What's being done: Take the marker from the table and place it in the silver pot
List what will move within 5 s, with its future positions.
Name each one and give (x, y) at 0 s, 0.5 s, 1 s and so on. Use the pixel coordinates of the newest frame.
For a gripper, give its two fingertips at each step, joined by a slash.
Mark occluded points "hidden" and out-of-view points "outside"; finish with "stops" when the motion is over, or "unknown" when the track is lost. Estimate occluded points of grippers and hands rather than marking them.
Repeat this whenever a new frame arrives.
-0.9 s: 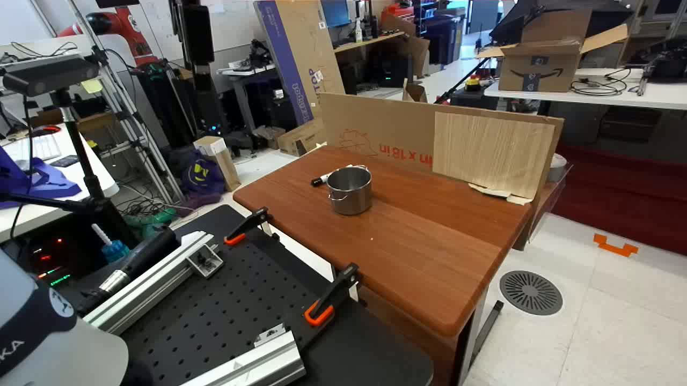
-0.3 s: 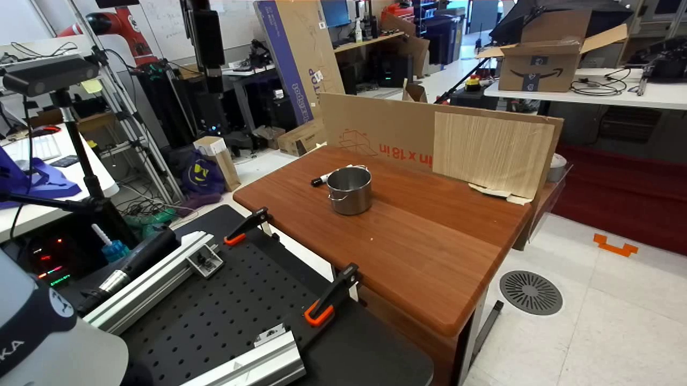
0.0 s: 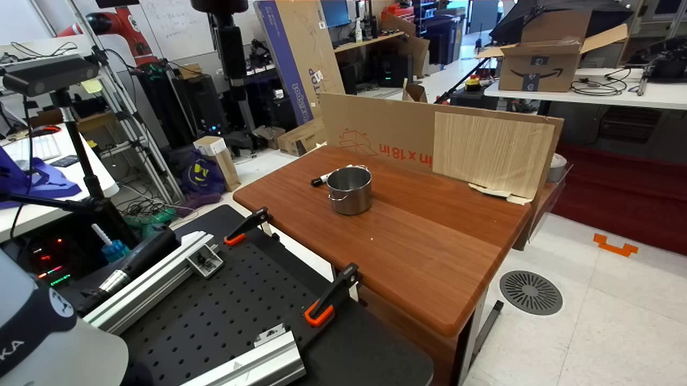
black and white marker: (332, 177) (332, 177) (332, 177) (332, 177) (332, 177) (332, 177) (332, 177) (332, 177) (330, 173) (324, 164) (323, 151)
gripper: (240, 100)/(232, 81) (284, 118)/(279, 100) (310, 133)/(306, 118) (308, 152)/(303, 140) (312, 163)/(307, 150) (312, 180)/(306, 168) (320, 189)/(314, 177) (323, 186)/(318, 180) (323, 184)/(321, 181) (315, 174)/(313, 172) (314, 160)/(311, 157)

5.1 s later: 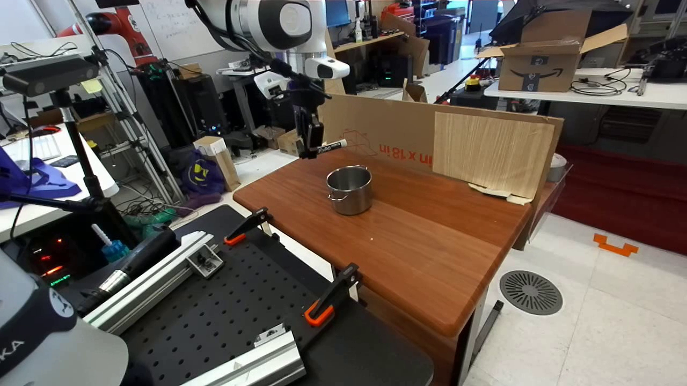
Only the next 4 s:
black and white marker: (323, 149) (316, 153) (321, 161) (327, 169) (332, 176) (336, 180) (340, 183) (343, 186) (345, 188)
gripper: (313, 159)/(310, 155) (304, 162)/(301, 158) (303, 167)/(300, 163) (309, 173)/(305, 168) (318, 184)/(315, 180) (322, 186)/(318, 181) (327, 187)/(318, 178) (335, 185)/(320, 168) (334, 171)/(318, 155)

